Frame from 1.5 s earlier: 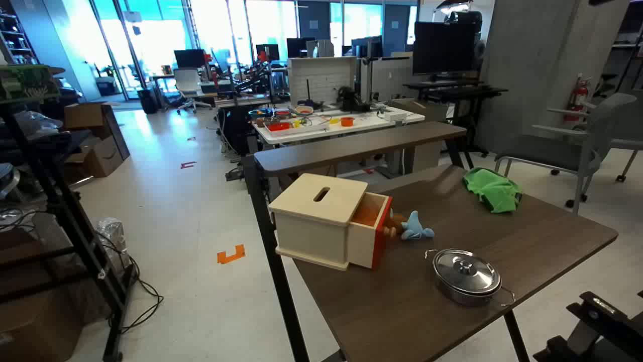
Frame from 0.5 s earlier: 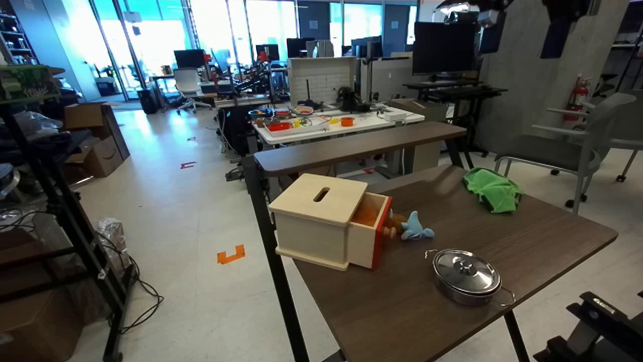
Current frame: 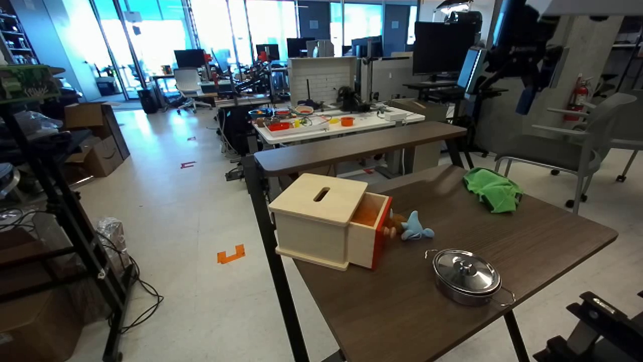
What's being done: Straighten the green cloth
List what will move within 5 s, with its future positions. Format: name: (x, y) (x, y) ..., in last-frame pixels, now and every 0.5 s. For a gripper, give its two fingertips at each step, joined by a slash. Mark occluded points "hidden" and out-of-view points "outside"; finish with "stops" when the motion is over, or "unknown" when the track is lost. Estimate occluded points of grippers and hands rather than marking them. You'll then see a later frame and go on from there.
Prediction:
gripper: (519, 112)/(473, 116) (520, 149)/(476, 154) (518, 163)/(475, 167) (511, 173)/(470, 175) (508, 189)/(468, 190) (500, 193)/(462, 194) (495, 194)/(459, 194) (484, 202)/(468, 202) (483, 201)/(482, 201) (471, 197)/(470, 197) (462, 171)/(461, 171)

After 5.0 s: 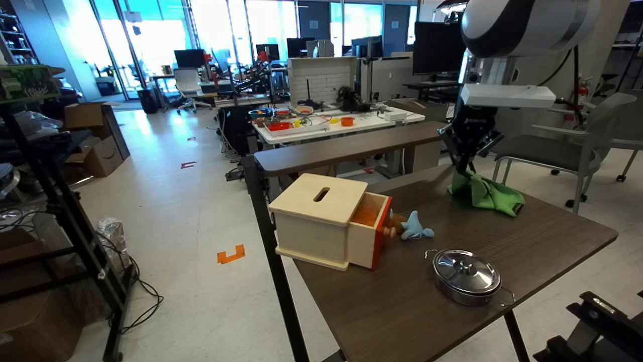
green cloth: (486, 193) (482, 188) (478, 183) (489, 147) (515, 141) (556, 177) (556, 204) (541, 215) (532, 220) (522, 225) (516, 226)
gripper: (462, 171)/(461, 171) (469, 130)/(468, 130) (485, 117)/(484, 117) (503, 73)/(502, 73) (528, 61)/(527, 60) (582, 92)/(581, 92) (587, 137)/(585, 137) (524, 151)/(523, 151) (478, 154)/(477, 154) (464, 176)/(463, 176) (454, 185)/(454, 185)

